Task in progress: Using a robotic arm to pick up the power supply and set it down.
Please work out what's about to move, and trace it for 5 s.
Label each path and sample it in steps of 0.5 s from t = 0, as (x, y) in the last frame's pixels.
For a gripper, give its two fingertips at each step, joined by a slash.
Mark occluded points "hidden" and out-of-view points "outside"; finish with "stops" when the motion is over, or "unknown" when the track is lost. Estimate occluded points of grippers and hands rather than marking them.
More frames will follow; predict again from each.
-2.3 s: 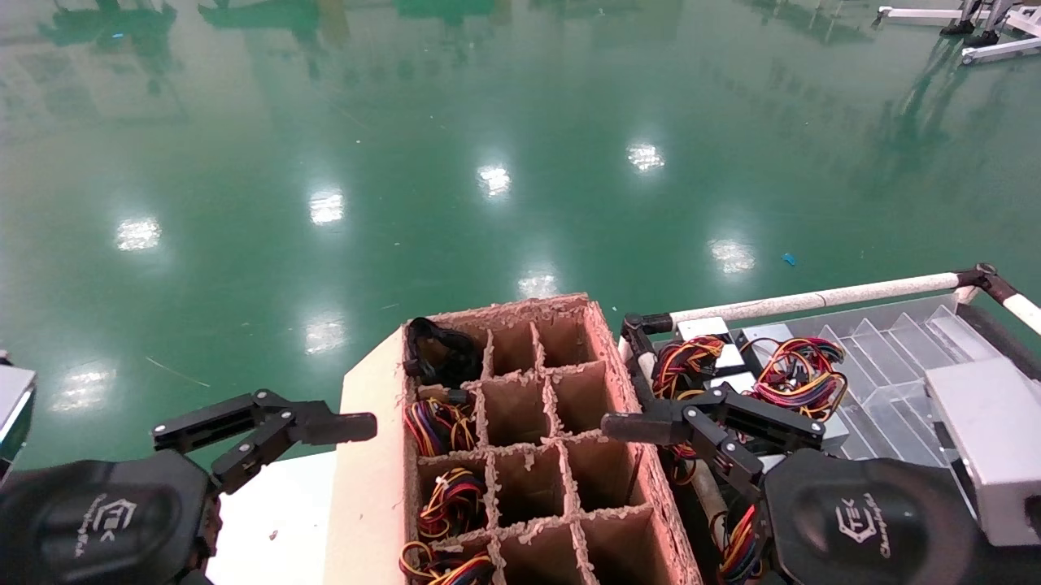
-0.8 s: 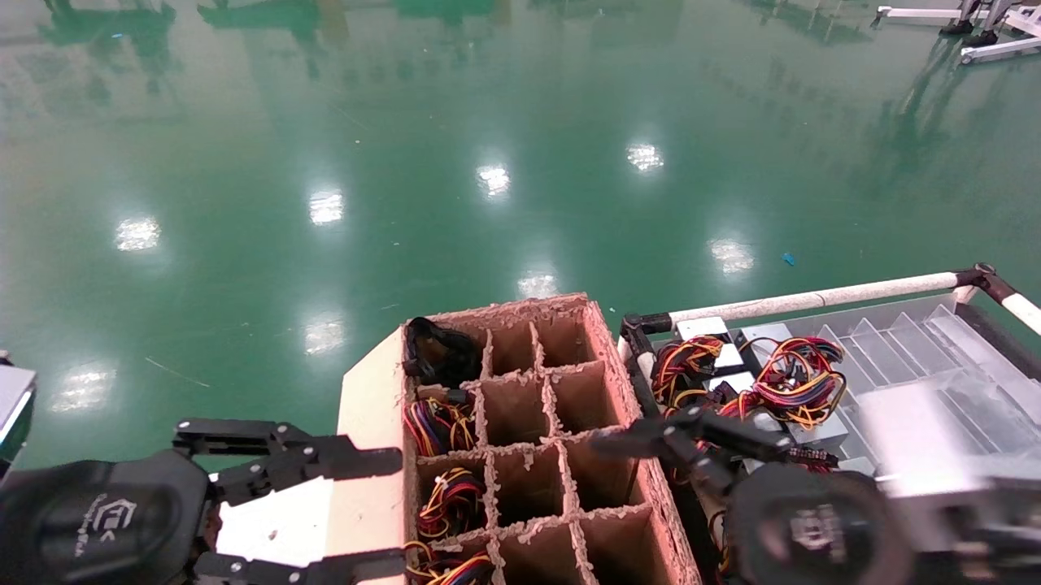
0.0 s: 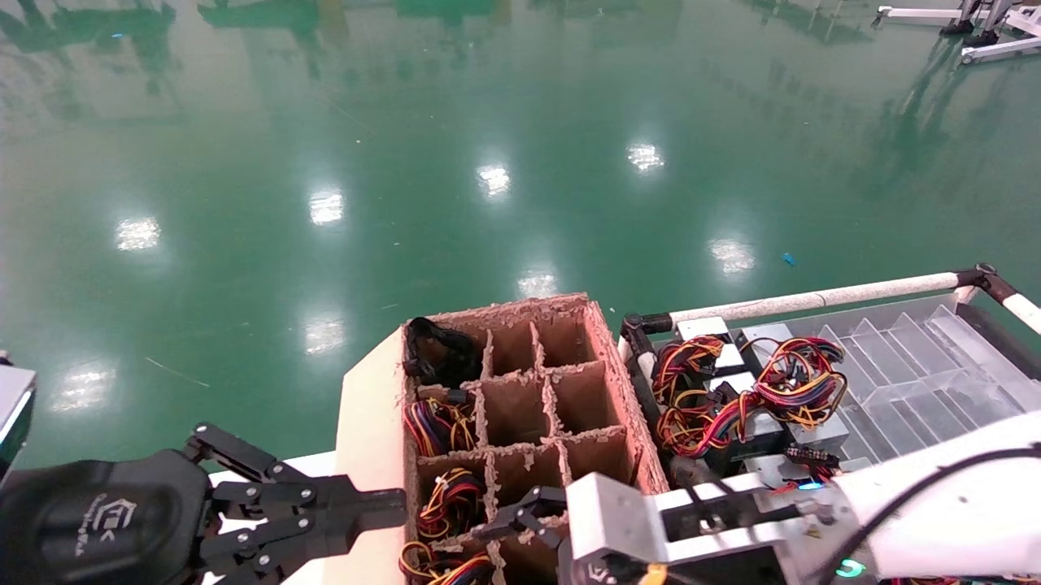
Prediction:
grey power supply with coloured cables: (451, 572) (451, 572) (451, 572) (453, 575) (477, 554) (522, 468) (708, 188) (798, 207) (879, 233) (924, 285) (932, 322)
robot's left gripper: (405, 512)/(404, 496) (405, 512)/(404, 496) (401, 538)/(401, 473) outside/(386, 441) outside/(375, 427) stops
robot's right gripper: outside/(487, 557) outside/(469, 561) outside/(474, 566) outside/(483, 582) (513, 520)/(513, 514) (581, 360)/(582, 355) (737, 143)/(739, 138) (879, 106)/(882, 100) (972, 113)/(976, 108) (1017, 171)/(1021, 166) (959, 260)/(962, 256)

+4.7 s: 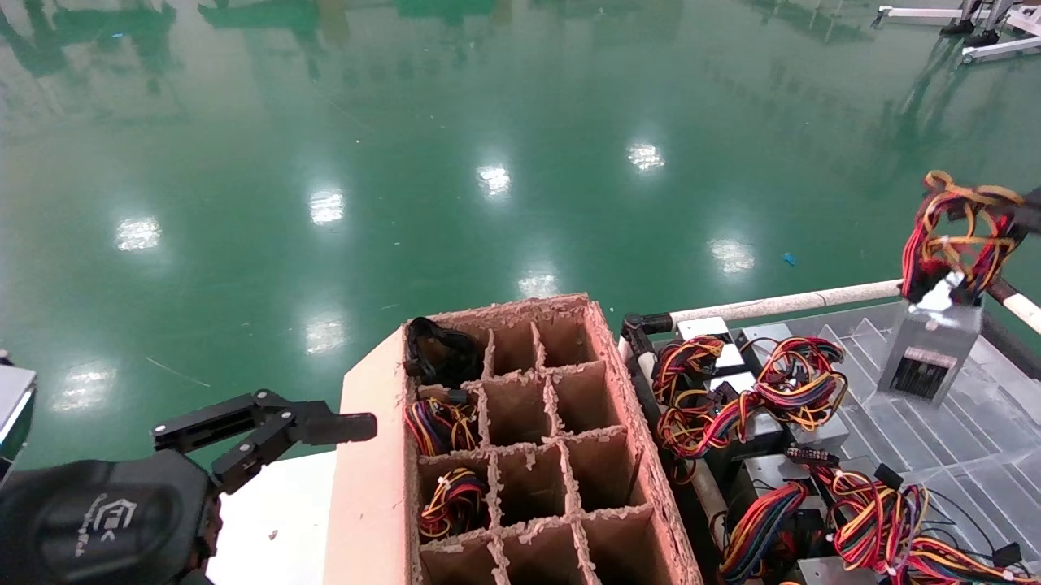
grey power supply with coloured cables: (942, 305) (926, 333) (909, 360) (893, 387) (878, 372) (862, 357) (858, 357) (858, 353) (879, 349) (873, 348) (867, 346)
robot's right gripper: (1000, 212)/(1004, 208) (934, 280)/(936, 276) (923, 313)/(925, 309) (957, 340)/(959, 336) (953, 323)/(955, 319) (910, 298)/(912, 295) (892, 299)/(895, 296) (898, 288)/(901, 285) (944, 275)/(948, 275) (942, 264)/(945, 264) (929, 281)/(932, 280)

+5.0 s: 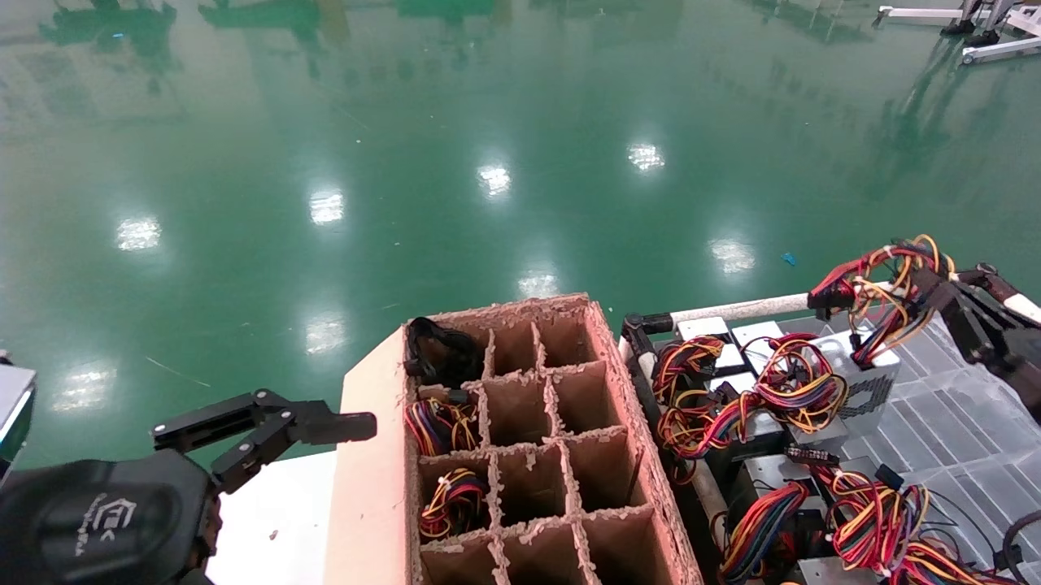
grey power supply with coloured cables: (867, 346) (877, 354) (895, 356) (911, 362) (909, 384) (906, 392) (926, 401) (927, 403) (874, 362) (844, 340) (830, 330)
robot's right gripper: (929, 281)/(932, 280) (963, 302)/(967, 301) (993, 315)/(996, 314) (1008, 320)/(1012, 319) (997, 331)/(1001, 329) (994, 347)/(998, 344) (1025, 358)/(1029, 356) (1004, 356)/(1008, 354) (932, 307)/(936, 305) (891, 283)/(894, 281) (870, 275)/(873, 273)

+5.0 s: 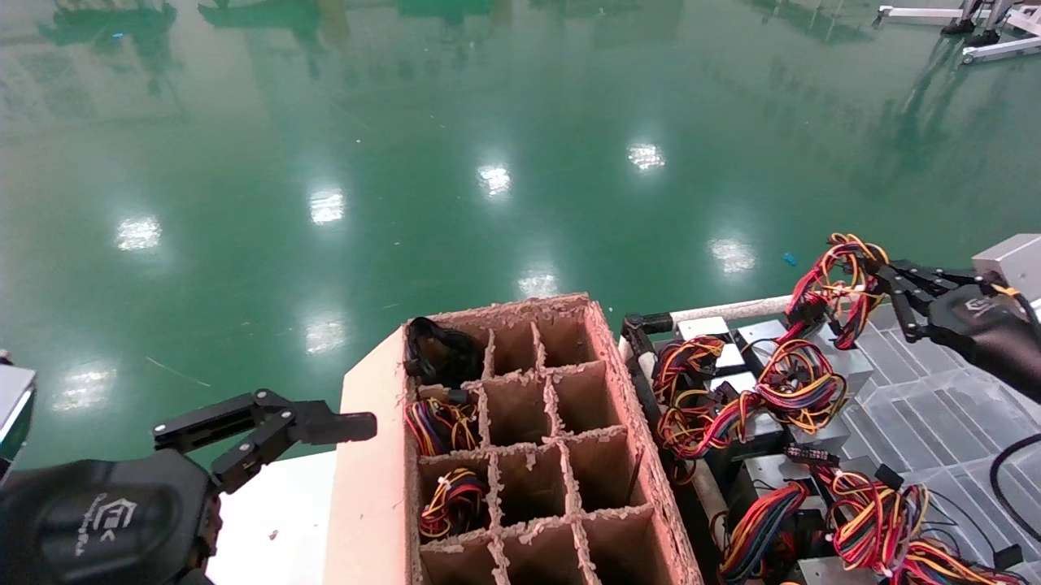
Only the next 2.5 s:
robot's right gripper: (870, 275)/(873, 273) (858, 268)/(861, 266) (852, 266)/(856, 264) (850, 268)/(856, 265) (845, 265)/(869, 254) (849, 276)/(900, 259)

